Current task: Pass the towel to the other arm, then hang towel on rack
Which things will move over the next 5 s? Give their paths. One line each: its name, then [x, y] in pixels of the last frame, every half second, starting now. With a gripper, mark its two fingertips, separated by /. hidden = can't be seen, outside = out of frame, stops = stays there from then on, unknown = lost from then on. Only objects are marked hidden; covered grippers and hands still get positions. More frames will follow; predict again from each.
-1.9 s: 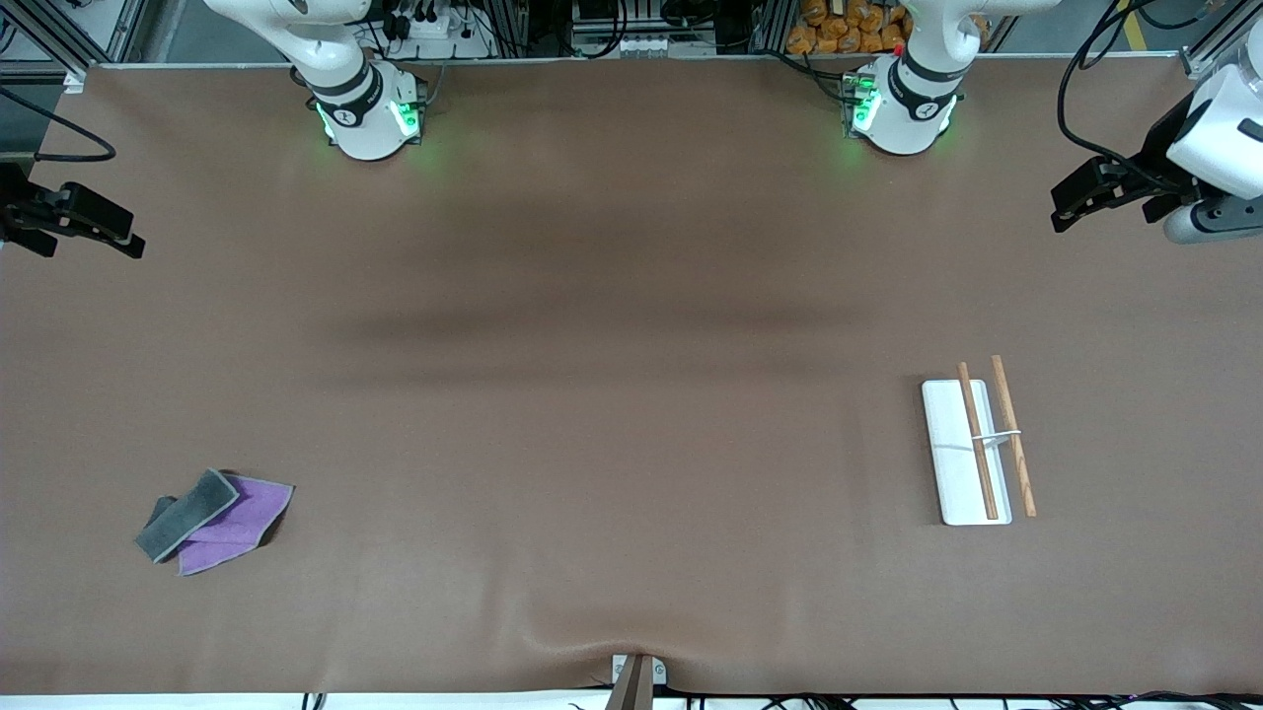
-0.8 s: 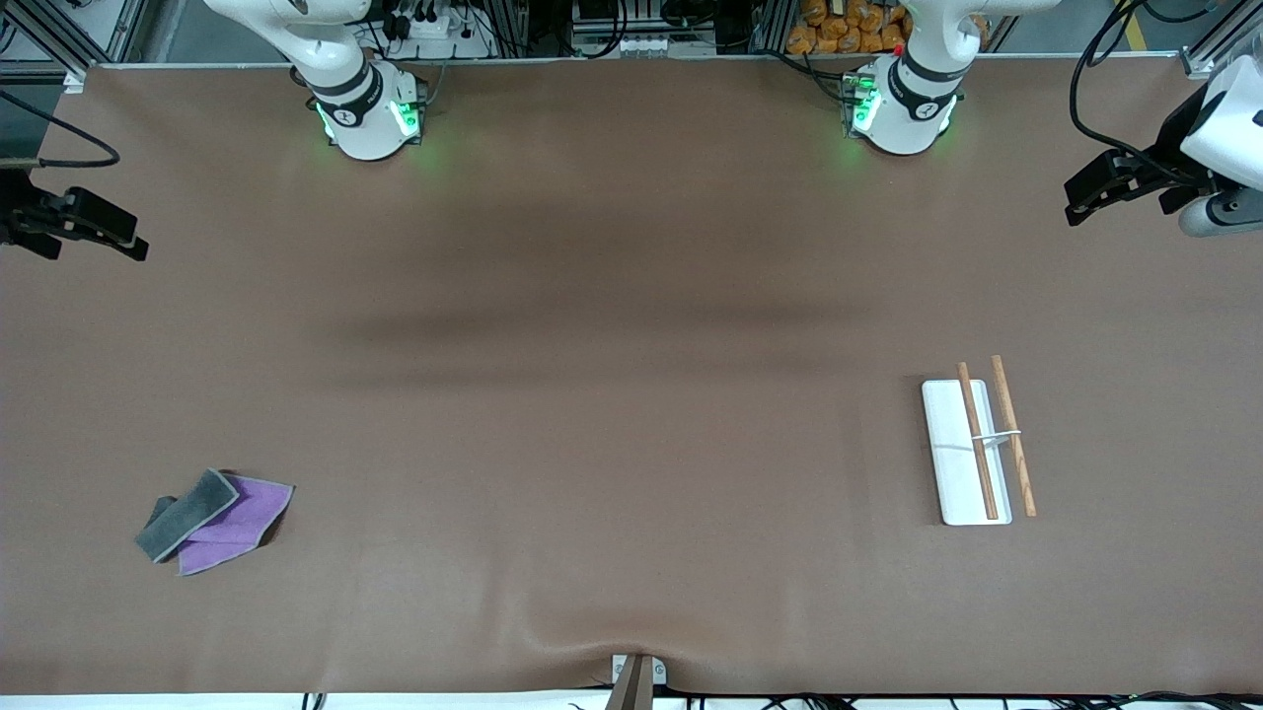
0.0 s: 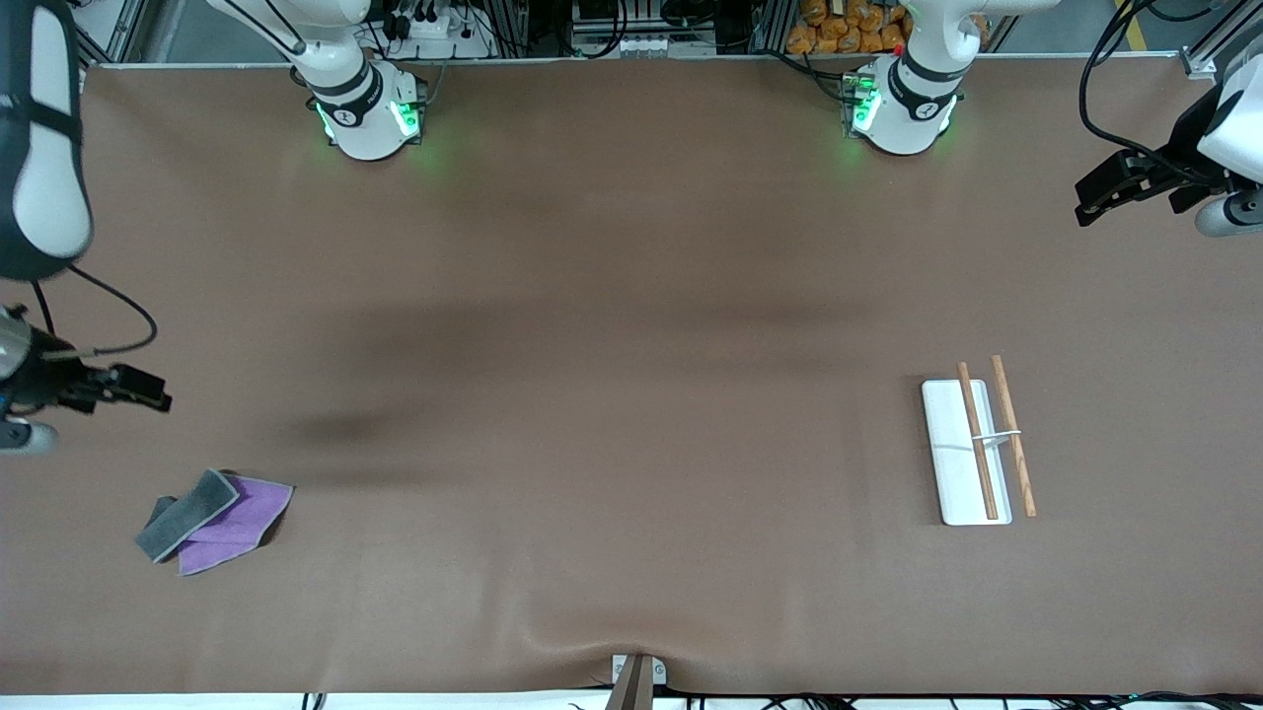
purple and grey towel: [217, 521] [217, 521] [217, 521] [217, 521] [217, 521] [217, 521] [217, 525] [219, 538] [195, 561] [258, 545] [390, 500]
robot's left gripper: [1083, 219]/[1169, 206] [1083, 220]/[1169, 207] [1079, 224]/[1164, 211] [1078, 225]/[1163, 212] [1076, 227]/[1161, 214] [1075, 228]/[1159, 216] [1073, 230]/[1157, 218] [1073, 230]/[1157, 218] [1081, 225]/[1166, 213] [1082, 225]/[1168, 213] [991, 295]/[1057, 278]
robot's right gripper: [96, 409]/[166, 407] [127, 491]/[195, 464] [160, 517]/[216, 479] [186, 539]/[240, 502] [194, 545]/[247, 508] [198, 547]/[251, 511] [212, 547]/[245, 525] [222, 549]/[224, 548] [149, 588]/[152, 587] [197, 576]/[200, 574] [335, 527]/[337, 524]

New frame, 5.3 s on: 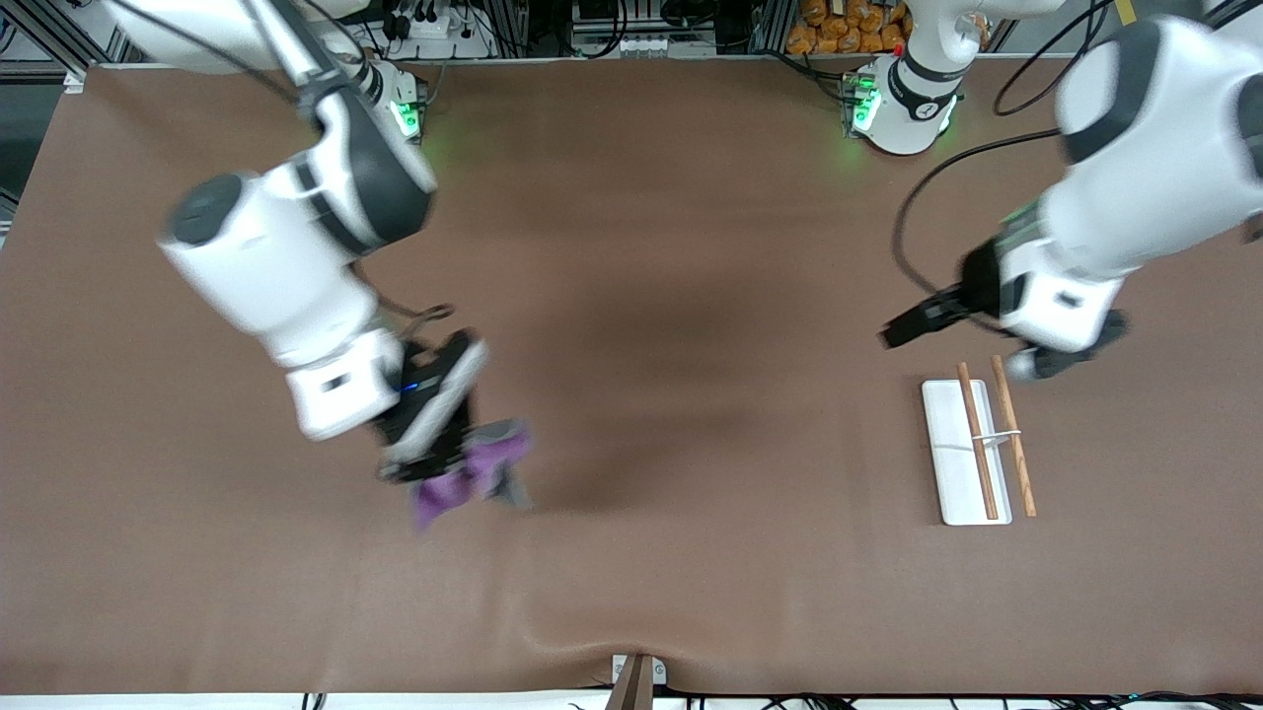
purple and grey towel: [470, 473] [626, 388] [710, 334] [718, 331] [721, 330] [722, 329] [722, 329] [725, 331] [853, 413] [893, 414] [923, 407]
robot's left gripper: [891, 339]/[946, 312] [796, 354]/[840, 311] [795, 368]/[829, 317] [804, 362]/[832, 306] [784, 356]/[806, 305] [772, 341]/[784, 310] [774, 327]/[775, 326] [791, 341]/[792, 340] [858, 358]/[858, 358] [915, 366]/[916, 366] [965, 374]/[966, 374]
robot's right gripper: [468, 475]/[469, 473] [659, 368]/[659, 366] [731, 313]/[731, 311] [743, 307]/[743, 305] [745, 303]/[746, 301] [745, 303]/[746, 301] [746, 303]/[746, 301] [747, 303]/[747, 301] [735, 324]/[749, 283] [706, 345]/[729, 287] [596, 400]/[631, 343]

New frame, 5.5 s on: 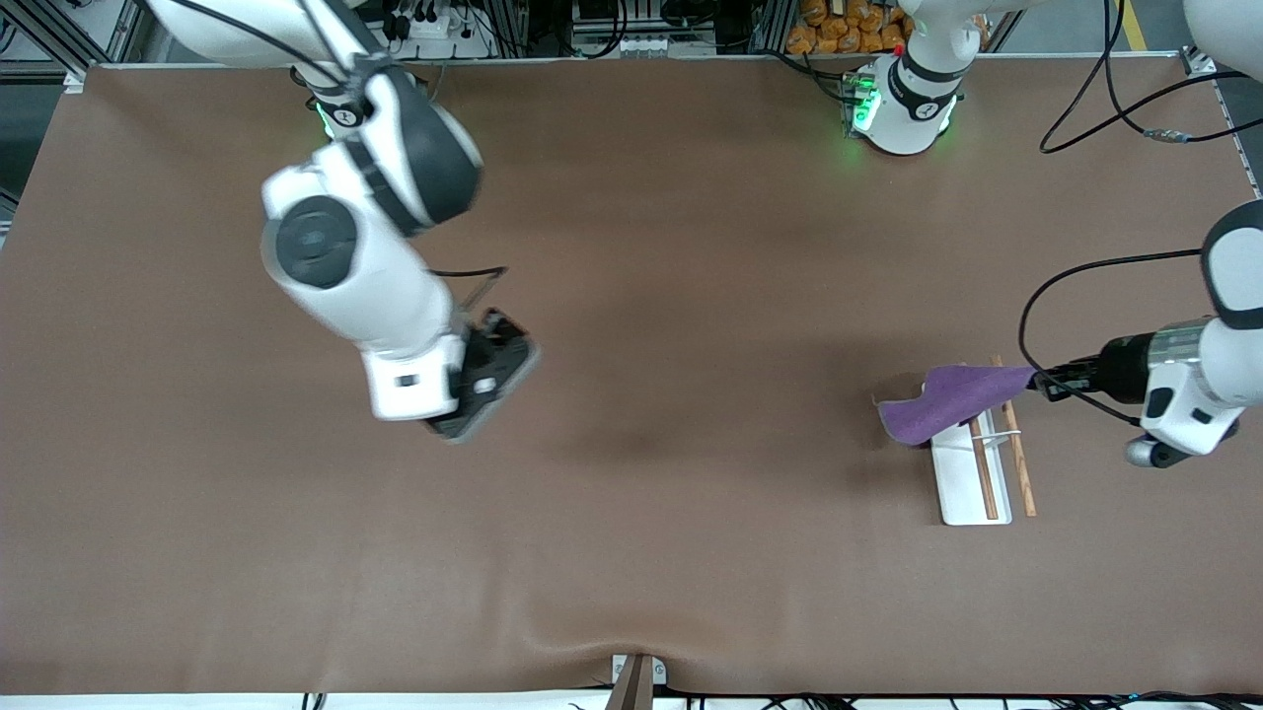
purple and grey towel: [951, 400] [975, 406] [988, 407] [987, 408] [978, 410] stops
robot's left gripper: [1029, 381]/[1030, 380] [1077, 387]/[1078, 387] [1104, 387]/[1104, 387] [1122, 389]/[1123, 389] [1108, 392]/[1131, 390] [1149, 390]/[1202, 386] [1211, 379]/outside [1186, 343]/[1261, 339] [1087, 302]/[1163, 291] [1051, 269]/[1126, 253] [1053, 255]/[1127, 240]
robot's right gripper: [467, 416]/[514, 363] [313, 389]/[382, 353] [186, 349]/[267, 327] [94, 290]/[177, 283] [44, 253]/[128, 259] [21, 236]/[104, 242] [9, 230]/[92, 234] [7, 232]/[91, 235] [1, 234]/[87, 235] outside/[80, 246] outside/[86, 250]

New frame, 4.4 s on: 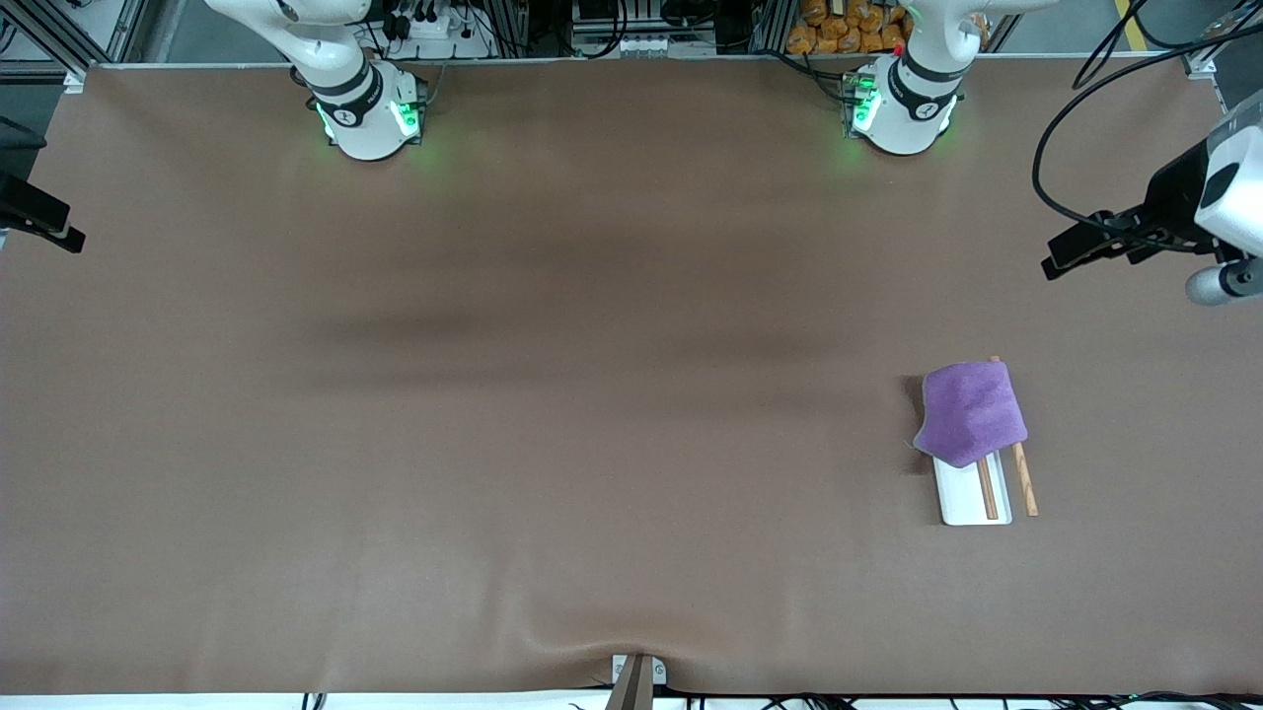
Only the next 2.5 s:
robot's left gripper: [1049, 272]/[1124, 256] [1052, 256]/[1126, 241] [1061, 252]/[1137, 240] [1066, 244]/[1147, 233] [1077, 241]/[1159, 230] [1082, 235]/[1165, 224]

